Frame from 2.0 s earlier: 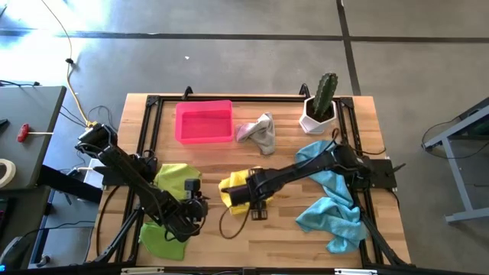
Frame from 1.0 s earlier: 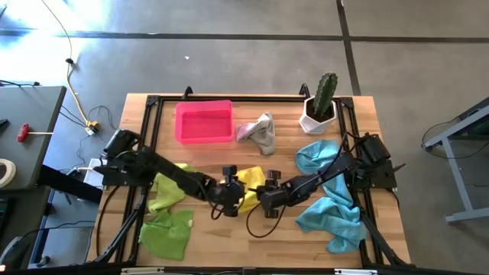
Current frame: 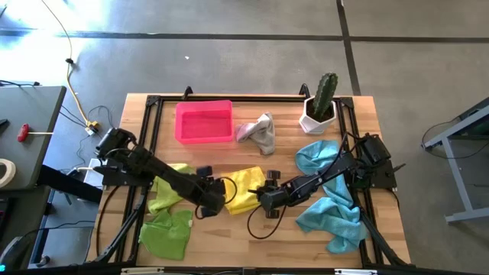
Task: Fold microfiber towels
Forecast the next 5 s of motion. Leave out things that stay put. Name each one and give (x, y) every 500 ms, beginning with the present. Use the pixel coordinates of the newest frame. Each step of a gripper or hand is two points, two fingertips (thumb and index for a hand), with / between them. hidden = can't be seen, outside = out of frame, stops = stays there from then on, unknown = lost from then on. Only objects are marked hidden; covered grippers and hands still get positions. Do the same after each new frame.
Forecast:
yellow towel: (242, 189) (243, 190) (243, 191) (242, 191) (243, 191) (238, 191) (233, 195) stops
robot's left gripper: (215, 187)/(216, 194) (238, 195)/(239, 203) (235, 205)/(235, 213) (221, 208)/(221, 216) (235, 205)/(235, 213) (219, 201)/(220, 209) (220, 207)/(220, 215) (229, 213)/(229, 223) (237, 207)/(238, 219) (234, 208)/(233, 220) (232, 207)/(232, 219)
robot's right gripper: (263, 199)/(263, 191) (261, 200)/(261, 192) (260, 198)/(261, 190) (262, 195)/(263, 187) (262, 195)/(263, 187) (263, 195)/(264, 187) (258, 199)/(258, 190) (255, 208)/(254, 199) stops

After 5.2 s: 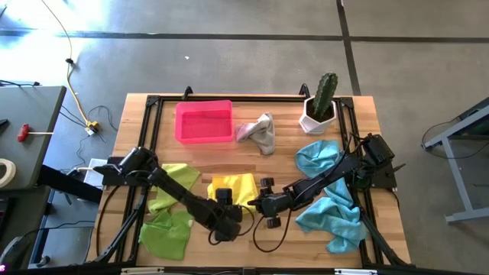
yellow towel: (232, 195) (232, 195) (228, 182) (238, 159) (243, 124) (244, 96) (233, 104) (225, 106) (211, 113) (206, 120) (205, 122)
human hand: outside outside outside outside outside (210, 269)/(208, 256) (194, 271)/(191, 261) outside outside outside outside
robot's left gripper: (231, 204)/(231, 216) (230, 205)/(230, 206) (227, 184)/(227, 184) (237, 151)/(237, 151) (251, 113)/(251, 113) (247, 83)/(247, 83) (222, 108)/(222, 108) (210, 102)/(210, 102) (202, 121)/(202, 121) (197, 130)/(197, 130) (204, 123)/(203, 128)
robot's right gripper: (258, 209)/(256, 200) (258, 209)/(257, 201) (259, 202)/(259, 193) (263, 191)/(264, 182) (267, 184)/(268, 175) (268, 174)/(269, 166) stops

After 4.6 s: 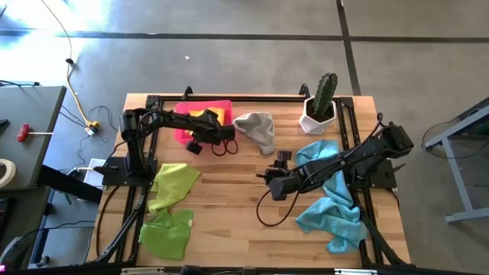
light blue towel: (322, 167) (322, 167) (322, 167) (322, 167) (322, 167) (322, 167) (322, 167) (322, 167) (321, 167) (300, 174) (274, 189)
robot's left gripper: (199, 129)/(198, 130) (201, 122)/(199, 129) (196, 120)/(194, 129) (219, 155)/(219, 165) (225, 197)/(225, 208) (222, 203)/(223, 214) (222, 203)/(223, 214) (223, 201)/(224, 212) (224, 199)/(225, 210) (226, 195)/(226, 206) (237, 198)/(237, 209)
robot's right gripper: (268, 175)/(269, 167) (268, 175)/(269, 167) (272, 171)/(274, 162) (291, 172)/(294, 163) (320, 173)/(325, 166) (285, 183)/(287, 176) (295, 182)/(295, 174) (300, 180)/(300, 172) (301, 183)/(300, 177) (282, 187)/(282, 187) (262, 198)/(262, 198)

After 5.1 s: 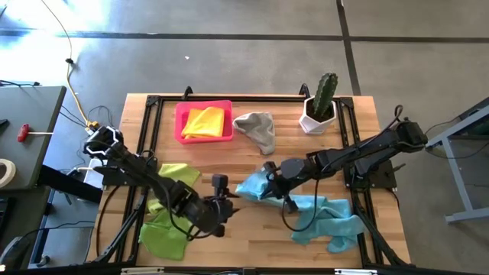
light blue towel: (269, 192) (270, 194) (266, 198) (259, 201) (256, 198) (250, 189) (244, 180) (241, 186) (238, 192) stops
teal blue towel: (330, 225) (329, 224) (327, 224) (321, 223) (317, 220) (308, 215) (300, 209) (312, 212) (324, 214) (329, 215) (329, 215)
robot's left gripper: (242, 197)/(241, 207) (257, 195)/(254, 205) (260, 196)/(255, 205) (249, 201)/(246, 209) (241, 185)/(241, 185) (240, 145)/(240, 145) (230, 190)/(229, 190) (227, 206)/(227, 206) (226, 214)/(226, 214) stops
robot's right gripper: (261, 199)/(261, 199) (265, 207)/(265, 207) (260, 207)/(260, 207) (252, 195)/(252, 195) (253, 174)/(253, 174) (259, 135)/(259, 135) (273, 193)/(272, 190) (279, 204)/(280, 197) (310, 212)/(312, 205) (278, 203)/(278, 196) (263, 212)/(263, 205)

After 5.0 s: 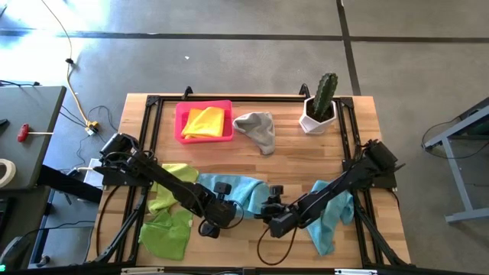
light blue towel: (237, 194) (238, 194) (240, 193) (241, 193) (243, 193) (243, 192) (242, 192) (248, 195) (249, 199) (252, 200) (247, 200)
robot's left gripper: (227, 212)/(227, 212) (228, 210)/(228, 211) (231, 209)/(231, 209) (234, 202)/(234, 202) (234, 196)/(234, 196) (233, 193)/(233, 193) (231, 191)/(231, 192) (233, 198)/(232, 199) (241, 216)/(240, 220) (254, 214)/(251, 224) (272, 212)/(269, 222)
robot's right gripper: (263, 212)/(263, 205) (263, 210)/(264, 203) (265, 196)/(266, 189) (262, 202)/(263, 195) (262, 201)/(262, 194) (263, 193)/(264, 186) (264, 190)/(264, 188) (269, 193)/(269, 192) (285, 206)/(285, 206) (287, 197)/(287, 197) (277, 189)/(277, 189)

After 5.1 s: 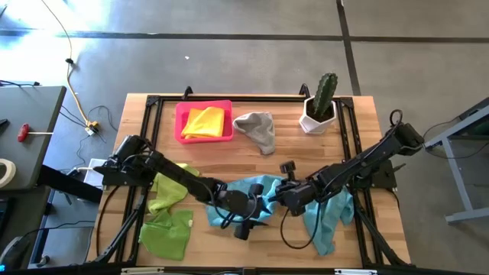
light blue towel: (246, 200) (248, 198) (249, 196) (250, 195) (248, 198) (247, 198) (247, 199) (246, 200) (243, 205) (243, 204) (238, 184)
robot's left gripper: (271, 215)/(268, 225) (264, 216)/(261, 226) (244, 232)/(239, 241) (255, 211)/(252, 220) (249, 201)/(248, 210) (246, 200)/(244, 208) (242, 210)/(240, 218) (246, 208)/(245, 213) (237, 219)/(237, 220) (234, 209)/(234, 209) (224, 168)/(224, 168)
robot's right gripper: (277, 187)/(277, 187) (277, 185)/(277, 185) (278, 175)/(278, 175) (276, 187)/(276, 187) (275, 193)/(275, 193) (275, 196)/(275, 196) (275, 196)/(275, 196) (275, 196)/(275, 196) (276, 196)/(276, 196) (278, 193)/(278, 193) (284, 171)/(284, 171)

